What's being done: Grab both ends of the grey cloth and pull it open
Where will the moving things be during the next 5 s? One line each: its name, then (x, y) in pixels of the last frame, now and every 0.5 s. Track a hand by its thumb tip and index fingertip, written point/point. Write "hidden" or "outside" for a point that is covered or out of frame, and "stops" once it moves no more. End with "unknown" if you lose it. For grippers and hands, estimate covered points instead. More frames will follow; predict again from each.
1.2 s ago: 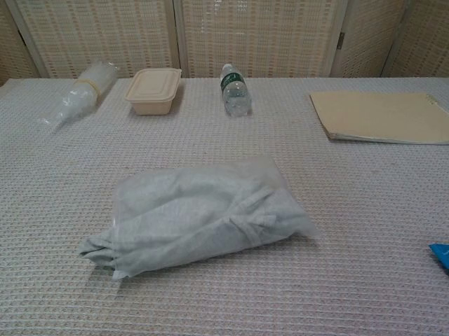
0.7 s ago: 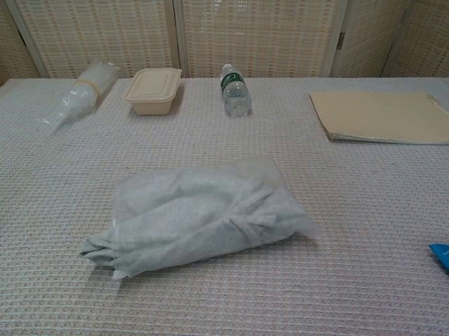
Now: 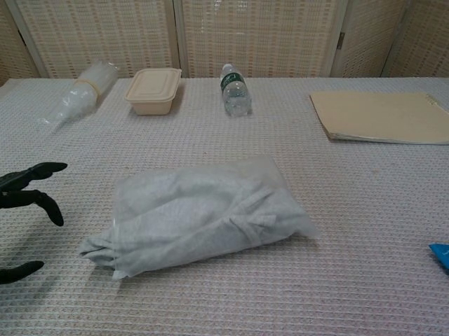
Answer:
translucent plastic bag: (206, 214) (206, 214) (206, 214) (208, 215) (210, 217) (209, 216) (208, 214) (206, 212) (204, 211) (206, 209) (231, 207)
left robot hand: (43, 263)/(61, 225) (88, 267)/(102, 233) (101, 258)/(103, 240) (107, 264)/(107, 246) (109, 266)/(111, 248) (108, 256)/(109, 239) (103, 247)/(105, 229) (100, 241)/(102, 225) (98, 238)/(99, 221) (92, 231)/(92, 217) (65, 213)/(66, 199)
right robot hand: outside outside outside outside (420, 224)/(402, 197) (358, 229)/(346, 205) (331, 237)/(318, 206) (311, 235)/(302, 208) (305, 224)/(303, 211) (309, 217)/(313, 212) (336, 201)/(340, 194)

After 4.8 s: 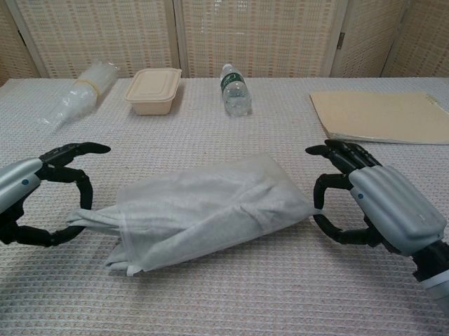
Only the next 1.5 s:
grey cloth: (198, 213) (201, 213) (163, 208) (173, 208)
translucent plastic bag: (209, 209) (270, 197) (342, 168) (364, 176)
left robot hand: (85, 225)/(86, 211) (45, 201)/(46, 188) outside outside
right robot hand: (314, 215)/(319, 209) (376, 180)/(379, 173) (445, 156)/(448, 146) outside

